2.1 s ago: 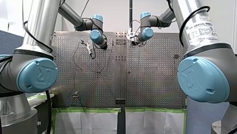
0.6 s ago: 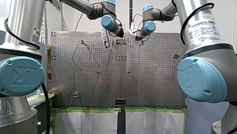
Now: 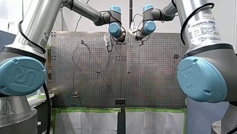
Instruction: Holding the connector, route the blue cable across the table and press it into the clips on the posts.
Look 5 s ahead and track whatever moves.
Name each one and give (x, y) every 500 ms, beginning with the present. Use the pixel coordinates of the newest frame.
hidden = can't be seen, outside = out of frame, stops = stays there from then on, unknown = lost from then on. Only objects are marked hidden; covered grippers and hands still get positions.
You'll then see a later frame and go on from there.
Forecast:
blue cable with connector: (99, 60) (99, 60) (99, 60) (99, 60) (99, 61) (100, 62) (100, 63) (101, 64) (102, 64) stops
robot's left gripper: (123, 38) (122, 40) (121, 39) (121, 40) (122, 47) (120, 53) (121, 65) (120, 73) (123, 74) stops
robot's right gripper: (137, 38) (137, 38) (137, 38) (136, 38) (136, 41) (136, 50) (139, 58) (143, 64) (144, 68) (145, 72) (148, 71)

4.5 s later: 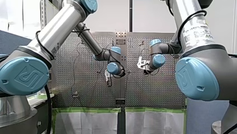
robot's left gripper: (124, 72) (123, 73) (121, 71) (123, 73) (121, 75) (125, 71) (132, 71) (135, 70) (137, 74) stops
robot's right gripper: (145, 72) (148, 71) (149, 71) (147, 70) (148, 70) (149, 71) (150, 71) (153, 71) stops

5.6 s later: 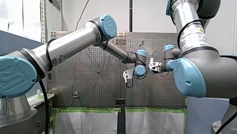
blue cable with connector: (106, 65) (106, 64) (106, 64) (106, 63) (106, 62) (107, 61) stops
robot's left gripper: (138, 73) (138, 74) (138, 72) (139, 63) (142, 56) (141, 52) (139, 47) (138, 47) (142, 47) (139, 45) (137, 44)
robot's right gripper: (153, 71) (153, 68) (152, 64) (152, 53) (153, 48) (156, 41) (156, 40) (155, 38) stops

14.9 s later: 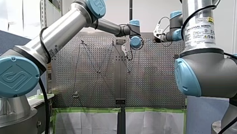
robot's left gripper: (137, 44) (137, 44) (137, 44) (137, 44) (137, 44) (136, 45) (136, 46) (136, 48) stops

